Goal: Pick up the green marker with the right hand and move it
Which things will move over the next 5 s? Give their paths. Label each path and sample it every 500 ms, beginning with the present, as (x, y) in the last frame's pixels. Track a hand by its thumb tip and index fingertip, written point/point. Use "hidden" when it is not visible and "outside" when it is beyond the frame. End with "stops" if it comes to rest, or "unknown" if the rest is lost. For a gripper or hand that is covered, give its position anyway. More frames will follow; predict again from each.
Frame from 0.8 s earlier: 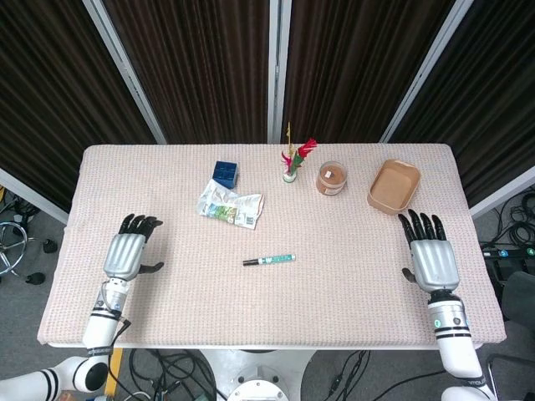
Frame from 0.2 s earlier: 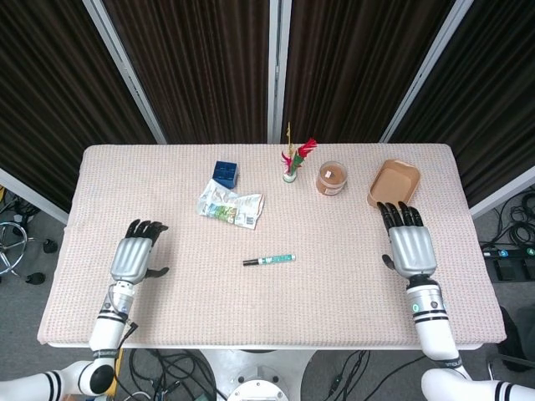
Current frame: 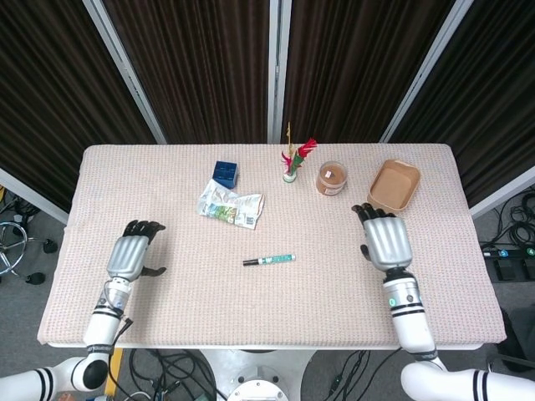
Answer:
green marker: (271, 260) (271, 260) (271, 260) (271, 260) (271, 260) (271, 260) (271, 262) (275, 249) (286, 220) (280, 209) (265, 213)
black marker cap: (251, 262) (251, 262) (251, 262) (251, 262) (251, 262) (251, 262) (251, 266) (255, 254) (265, 223) (258, 211) (243, 214)
left robot hand: (166, 269)/(166, 227) (167, 255)/(166, 213) (164, 249)/(163, 207) (163, 251)/(162, 209) (164, 253)/(164, 212) (165, 254)/(165, 213) (166, 255)/(166, 214) (168, 254)/(168, 213) (190, 245)/(190, 208) (217, 227)/(216, 201) (232, 222)/(228, 202)
right robot hand: (362, 246)/(353, 207) (301, 249)/(292, 228) (288, 259)/(278, 242) (286, 263)/(277, 245) (286, 263)/(279, 244) (286, 262)/(278, 244) (285, 262)/(277, 245) (290, 250)/(283, 231) (300, 224)/(296, 204) (293, 213)/(290, 192) (279, 216)/(275, 196)

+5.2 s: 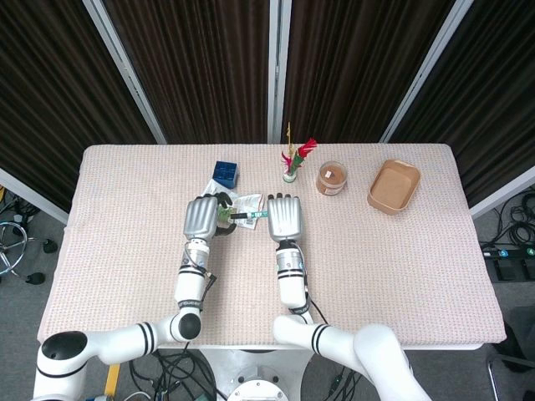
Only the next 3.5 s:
green marker: (260, 215) (260, 215) (260, 216) (267, 218) (304, 223) (339, 244) (339, 252) (342, 239)
black marker cap: (238, 216) (238, 216) (239, 218) (233, 219) (208, 222) hidden hidden (204, 262)
left robot hand: (235, 224)/(232, 205) (239, 223)/(235, 213) (241, 222)/(236, 216) (236, 222)/(231, 218) (211, 219)/(206, 224) (200, 242)/(193, 248) (205, 260)/(199, 262) (195, 258)/(190, 237)
right robot hand: (274, 218)/(271, 197) (274, 218)/(271, 197) (274, 218)/(271, 198) (282, 221)/(278, 200) (323, 227)/(319, 207) (358, 248)/(354, 229) (356, 256)/(353, 237) (354, 265)/(352, 225)

